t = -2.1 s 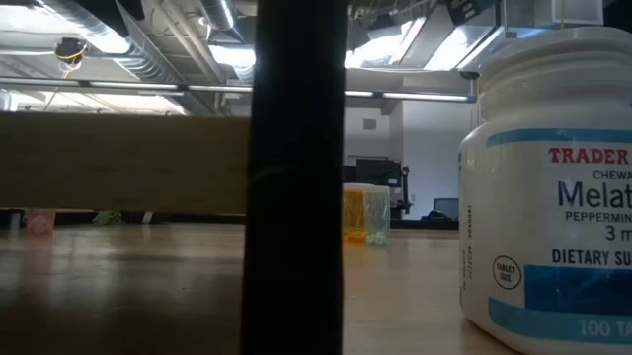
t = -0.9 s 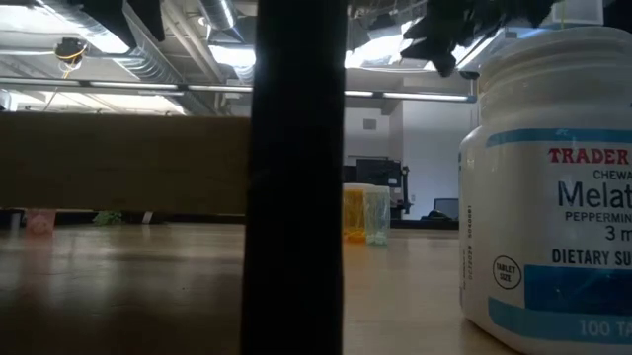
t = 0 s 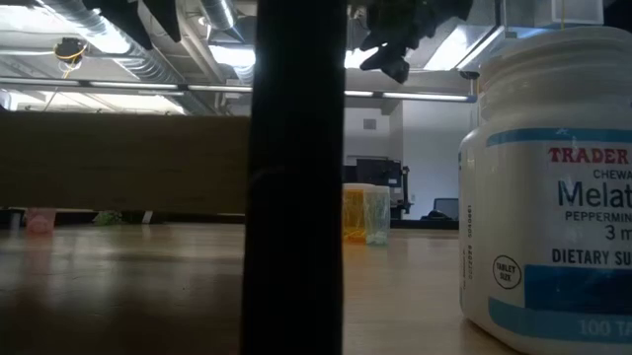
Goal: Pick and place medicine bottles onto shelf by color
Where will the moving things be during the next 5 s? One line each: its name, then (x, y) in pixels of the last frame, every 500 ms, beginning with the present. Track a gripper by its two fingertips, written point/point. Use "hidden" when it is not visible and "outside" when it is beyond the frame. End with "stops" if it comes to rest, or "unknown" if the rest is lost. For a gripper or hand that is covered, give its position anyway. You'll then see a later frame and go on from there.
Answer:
robot's left gripper: (156, 51)/(182, 45) (156, 51)/(182, 45) (156, 51)/(182, 45) (194, 41)/(211, 30) (252, 79)/(260, 73) (278, 135)/(285, 130) (292, 170)/(302, 167) (290, 185)/(300, 184) (289, 199)/(300, 199) (296, 198)/(306, 199) (295, 196)/(303, 201)
robot's right gripper: (362, 52)/(362, 68) (358, 60)/(359, 73) (336, 85)/(334, 91) (337, 99)/(337, 104) (358, 83)/(357, 89) (367, 86)/(365, 92) stops

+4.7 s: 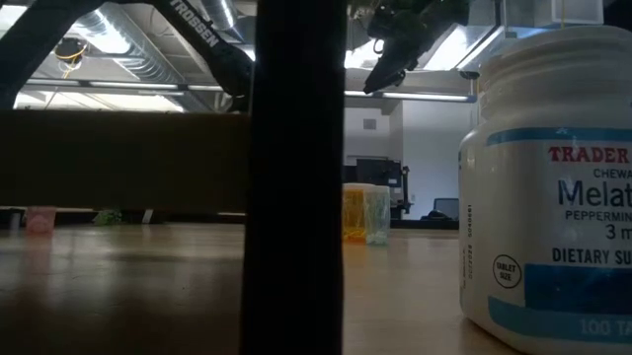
robot's left gripper: (298, 197)/(307, 200) (296, 196)/(305, 200) (294, 188)/(305, 198) (296, 189)/(306, 199) (297, 195)/(306, 205) (299, 200)/(304, 205) (290, 187)/(295, 189) (260, 124)/(265, 123) (236, 73)/(240, 64) (173, 24)/outside outside
robot's right gripper: (367, 86)/(365, 93) (366, 85)/(364, 92) (366, 85)/(364, 92) (365, 85)/(364, 91) (364, 84)/(363, 91) (364, 84)/(362, 90) (364, 84)/(362, 91) (364, 83)/(362, 90) (366, 62)/(360, 71) (372, 19)/(359, 34) outside/(361, 7)

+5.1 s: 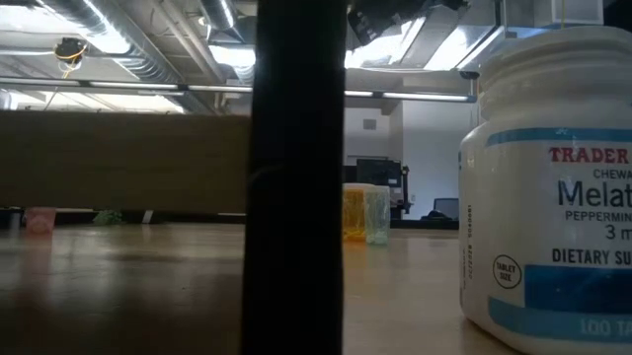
robot's right gripper: outside/(361, 4) outside/(362, 1) outside/(361, 4) outside (369, 9)/(354, 24) (366, 17)/(351, 31) stops

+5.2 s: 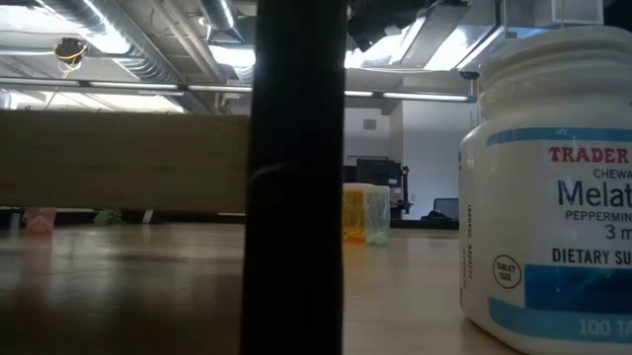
robot's left gripper: outside outside outside outside outside outside outside outside outside (169, 46)/(196, 37) (143, 84)/(172, 87)

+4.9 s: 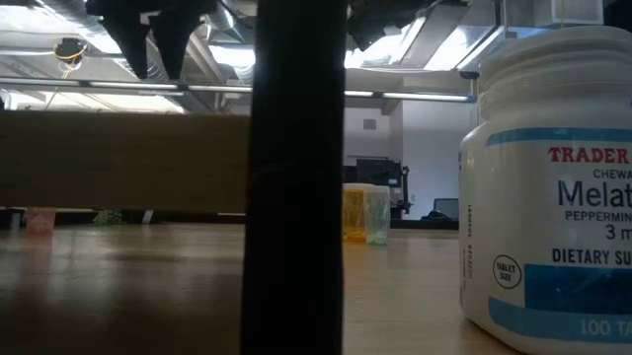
pink pill bottle: (41, 205) (41, 205) (41, 205) (41, 205) (41, 205) (41, 205) (41, 205) (41, 205) (43, 205) (50, 198) (100, 90)
robot's left gripper: (148, 81)/(178, 83) (91, 111)/(125, 110) (63, 149)/(97, 148) (43, 169)/(80, 171) (41, 191)/(78, 192) (41, 196)/(79, 197) (40, 196)/(76, 197) (43, 196)/(70, 197) (49, 196)/(63, 196) (60, 185)/(71, 185) (132, 80)/(140, 70)
robot's right gripper: (364, 16)/(349, 30) (360, 13)/(348, 29) (352, 19)/(342, 34) (349, 30)/(341, 43) (349, 30)/(341, 43) (349, 30)/(341, 43) (349, 30)/(341, 43) (355, 13)/(343, 29) stops

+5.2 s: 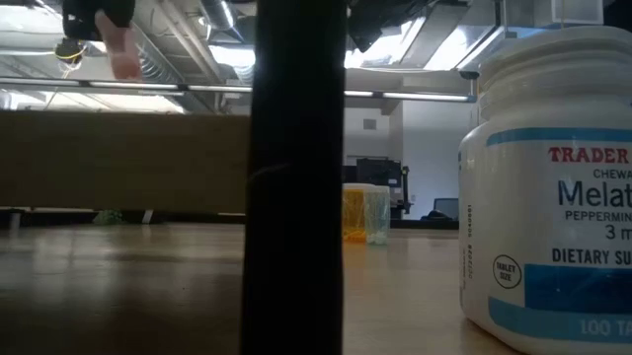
pink pill bottle: (120, 46) (80, 17) (55, 0) hidden hidden hidden hidden hidden hidden hidden hidden
robot's left gripper: (129, 51)/(132, 36) outside outside outside outside outside outside outside outside outside outside
robot's right gripper: (354, 13)/(343, 28) (355, 13)/(343, 28) outside outside outside outside/(355, 11) (366, 7)/(352, 24) stops

